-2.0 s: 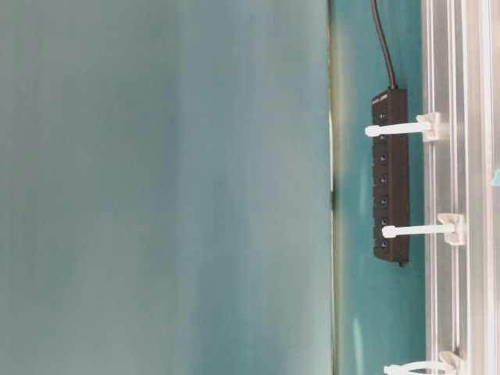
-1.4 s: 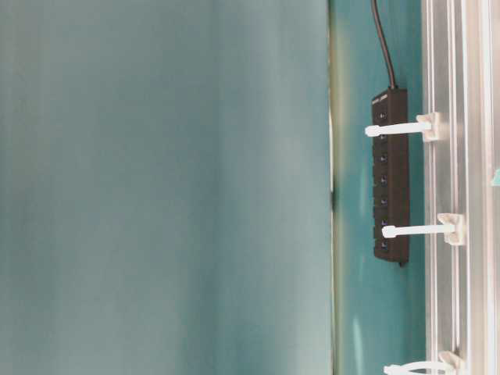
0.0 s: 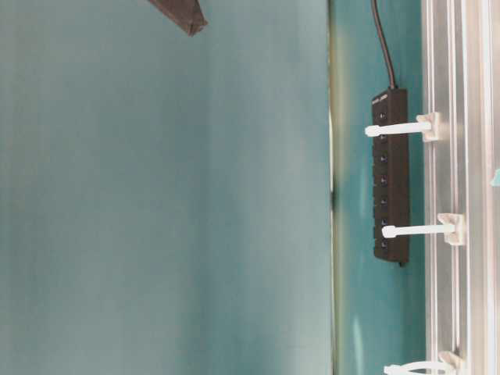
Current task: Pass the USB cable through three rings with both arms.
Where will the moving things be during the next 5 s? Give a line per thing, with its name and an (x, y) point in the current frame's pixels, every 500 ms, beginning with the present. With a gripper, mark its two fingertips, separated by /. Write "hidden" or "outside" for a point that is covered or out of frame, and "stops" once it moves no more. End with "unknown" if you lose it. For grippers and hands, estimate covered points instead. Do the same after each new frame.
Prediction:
right gripper: (205, 23)/(192, 34) (249, 20)/(239, 45) (311, 35)/(289, 67) (431, 31)/(384, 60) (498, 27)/(450, 57) (498, 34)/(484, 61) (498, 41)/(497, 67) (498, 44)/(498, 70) (498, 45)/(498, 70) (498, 52)/(498, 68) (498, 63)/(498, 66)

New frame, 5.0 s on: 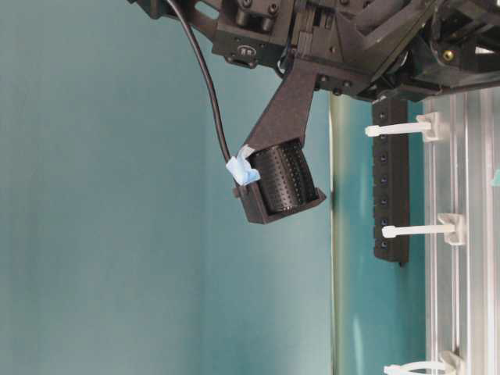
black USB cable: hidden hidden hidden (349, 86) (295, 65) (266, 44) (275, 5) (343, 3) (381, 25) (391, 46) (399, 61)
right gripper: (498, 63)/(498, 66) (455, 66)/(452, 67) (411, 68)/(404, 68) (362, 59)/(354, 59) (307, 30)/(299, 35) (279, 2)/(272, 8) outside outside (393, 0)/(387, 1) (404, 8)/(397, 12) (413, 31)/(406, 36)

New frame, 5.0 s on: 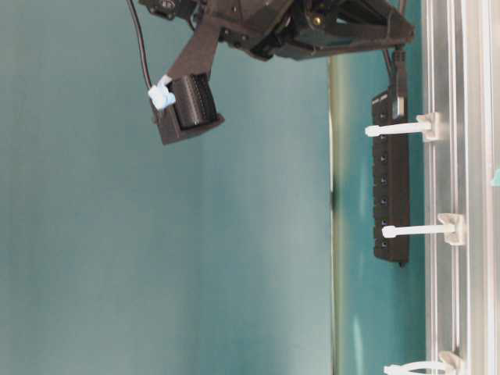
black USB cable: (399, 63) (406, 70) (404, 82) (405, 87) (407, 92) (408, 95) (408, 97) (409, 100) (409, 102) (409, 102) (405, 106)
right gripper: (414, 33)/(406, 37) (420, 49)/(412, 55) (418, 70)/(409, 76) (419, 82)/(411, 87) (420, 95)/(412, 99) (422, 104)/(413, 108) (421, 107)/(413, 110) (422, 111)/(414, 114) (423, 112)/(414, 115) (425, 108)/(409, 113) (445, 81)/(402, 92)
left gripper: outside outside outside outside (307, 204)/(283, 207) (367, 190)/(341, 195) (404, 157)/(373, 167) (422, 158)/(390, 165) (420, 160)/(401, 165) (419, 157)/(406, 161) (406, 170)/(394, 173)

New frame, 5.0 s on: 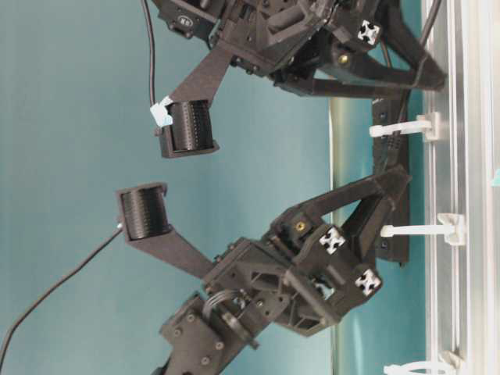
black USB cable: (405, 105) (398, 119) (394, 127) (393, 133) (391, 133) (390, 135) (397, 130) (410, 119) (419, 116) (423, 124) (425, 132)
right gripper: (445, 81)/(402, 92) (434, 82)/(386, 95) (374, 141)/(334, 144) (360, 185)/(326, 177) (349, 193)/(328, 187) (347, 198)/(333, 193) (375, 185)/(361, 182) (416, 161)/(403, 162) (443, 153)/(430, 157) (449, 169)/(436, 172) (454, 184)/(440, 187)
left gripper: (406, 170)/(395, 173) (382, 199)/(371, 200) (318, 208)/(308, 208) (309, 211)/(299, 209) (309, 212)/(299, 209) (312, 217)/(301, 213) (295, 250)/(282, 242) (263, 299)/(249, 284) (241, 336)/(226, 315) (234, 355)/(219, 331) (231, 363)/(216, 337)

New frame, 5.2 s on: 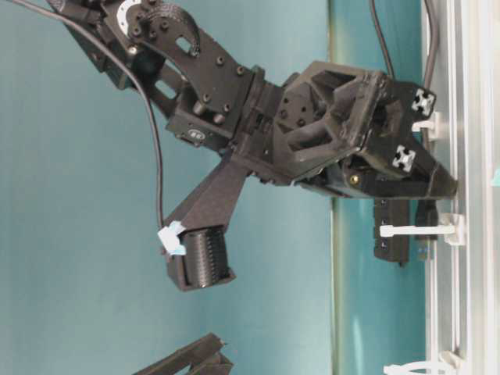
black USB cable: (425, 134) (419, 139) (416, 144) (416, 147) (416, 147) (415, 148) (414, 149) (413, 150) stops
right gripper: (456, 189)/(442, 192) (446, 199)/(433, 202) (442, 210)/(428, 211) (440, 216)/(427, 217) (441, 216)/(427, 217) (442, 217)/(428, 218) (442, 219)/(427, 220) (441, 220)/(427, 221) (441, 221)/(427, 221) (444, 221)/(420, 219) (451, 221)/(400, 216)
left gripper: (231, 363)/(216, 337) (233, 362)/(218, 337) (324, 345)/(299, 325) (390, 311)/(357, 296) (424, 274)/(384, 263) (442, 262)/(394, 257) (448, 264)/(396, 263) (443, 261)/(398, 259) (436, 257)/(402, 254) (431, 256)/(408, 252) (432, 263)/(411, 258)

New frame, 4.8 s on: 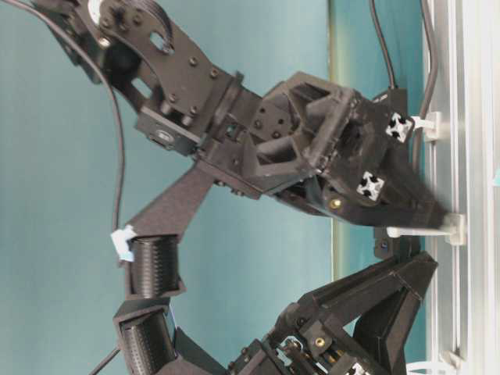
black USB cable: (416, 150) (417, 158) (416, 175) (423, 184) (423, 184) (423, 184) (423, 184) (423, 184) (422, 186) (422, 187) (424, 182)
right gripper: (448, 220)/(411, 217) (452, 222)/(389, 214) (433, 232)/(376, 219) (388, 281)/(344, 260) (389, 292)/(351, 273) (388, 298)/(361, 285) (385, 296)/(369, 289) (388, 293)/(373, 288) (400, 289)/(386, 285) (411, 285)/(398, 283) (429, 273)/(420, 268)
left gripper: (432, 256)/(409, 252) (427, 277)/(407, 272) (395, 320)/(379, 314) (360, 338)/(348, 328) (360, 338)/(348, 328) (360, 338)/(348, 328) (358, 337)/(344, 327) (355, 334)/(338, 324) outside outside outside

